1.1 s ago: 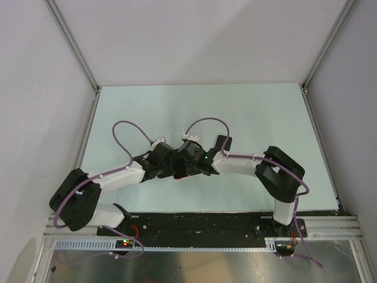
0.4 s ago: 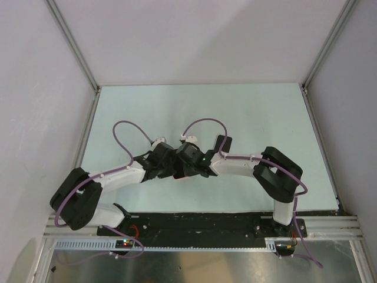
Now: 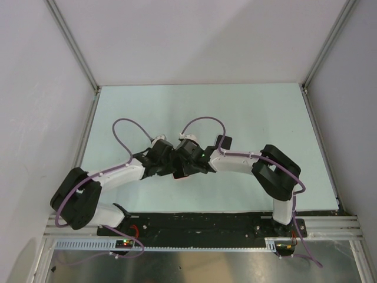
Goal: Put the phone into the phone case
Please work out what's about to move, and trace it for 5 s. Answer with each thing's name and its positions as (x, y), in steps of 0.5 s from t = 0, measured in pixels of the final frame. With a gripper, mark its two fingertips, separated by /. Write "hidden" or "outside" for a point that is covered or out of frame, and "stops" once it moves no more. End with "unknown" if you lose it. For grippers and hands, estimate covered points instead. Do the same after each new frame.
black phone in pink case: (178, 164) (178, 164) (179, 164) (179, 163) (179, 163) (180, 163) (181, 163) (184, 160) (198, 147) (202, 143) (202, 143)
robot's left gripper: (173, 170)/(173, 170) (170, 167)/(172, 167) (171, 168)/(173, 167) (172, 162)/(174, 161) (154, 152)/(163, 148) (146, 156)/(156, 152) (147, 158)/(156, 153) (147, 159)/(156, 154) (147, 159)/(156, 154) (144, 160)/(160, 153) (141, 150)/(159, 144)
robot's right gripper: (186, 172)/(190, 170) (185, 170)/(193, 168) (186, 170)/(190, 169) (184, 169)/(191, 168) (180, 163)/(198, 161) (170, 157)/(189, 157) (175, 159)/(194, 159) (177, 161)/(191, 161) (194, 144)/(208, 146) (194, 144)/(213, 145) (199, 132)/(220, 134)

